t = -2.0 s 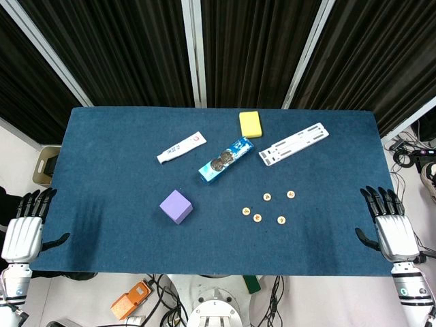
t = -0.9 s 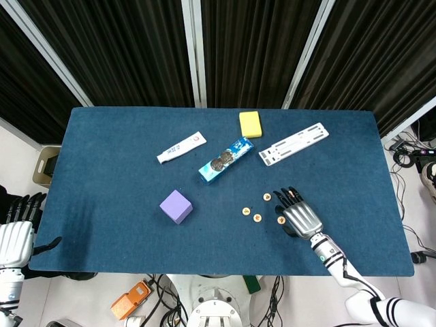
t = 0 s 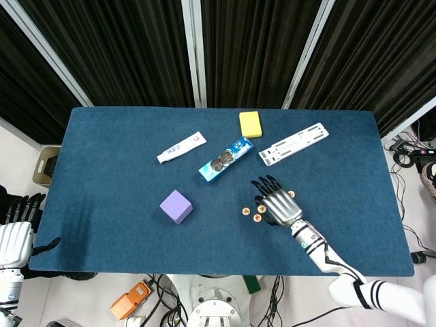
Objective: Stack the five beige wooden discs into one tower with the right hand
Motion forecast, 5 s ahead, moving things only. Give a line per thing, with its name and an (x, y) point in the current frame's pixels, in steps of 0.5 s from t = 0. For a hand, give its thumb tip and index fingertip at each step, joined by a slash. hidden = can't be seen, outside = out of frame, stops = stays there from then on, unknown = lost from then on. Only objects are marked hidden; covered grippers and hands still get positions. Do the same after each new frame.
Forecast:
beige wooden disc: (262, 208) (248, 210) stops
beige wooden disc: (257, 218) (257, 218) hidden hidden (257, 218) (257, 218) (260, 214) (253, 210) (249, 209) stops
right robot hand: (263, 214)/(258, 202) (250, 215)/(244, 204) (249, 216)/(242, 204) (251, 217)/(243, 204) (262, 224)/(255, 209) (260, 224)/(254, 211) (262, 220)/(257, 208) (255, 216)/(249, 204) (250, 214)/(245, 202) (252, 214)/(244, 200) (268, 205)/(261, 192)

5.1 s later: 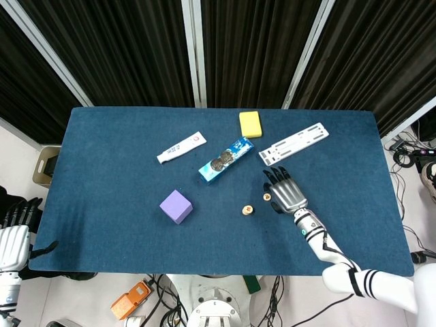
beige wooden disc: (267, 197) (267, 197) (263, 197) (251, 208) stops
beige wooden disc: hidden hidden hidden (291, 194) (291, 194) (291, 194) hidden (291, 194) (291, 194) (283, 195) (257, 204)
right robot hand: (272, 203)/(265, 190) (269, 202)/(264, 190) (265, 203)/(260, 191) (255, 214)/(249, 202) (253, 213)/(247, 201) (252, 213)/(245, 201) (284, 200)/(279, 187) (298, 200)/(294, 187) (293, 200)/(289, 188) (284, 200)/(281, 188) (260, 209)/(254, 198)

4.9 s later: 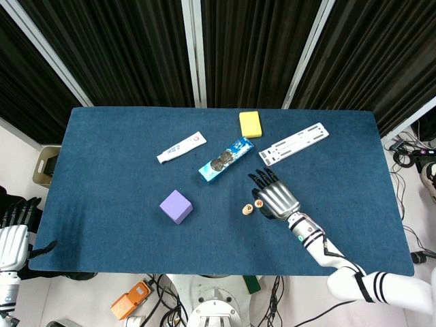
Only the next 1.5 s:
beige wooden disc: (259, 203) (251, 208) stops
right robot hand: (261, 208)/(255, 197) (254, 213)/(247, 201) (253, 213)/(245, 201) (267, 203)/(257, 182)

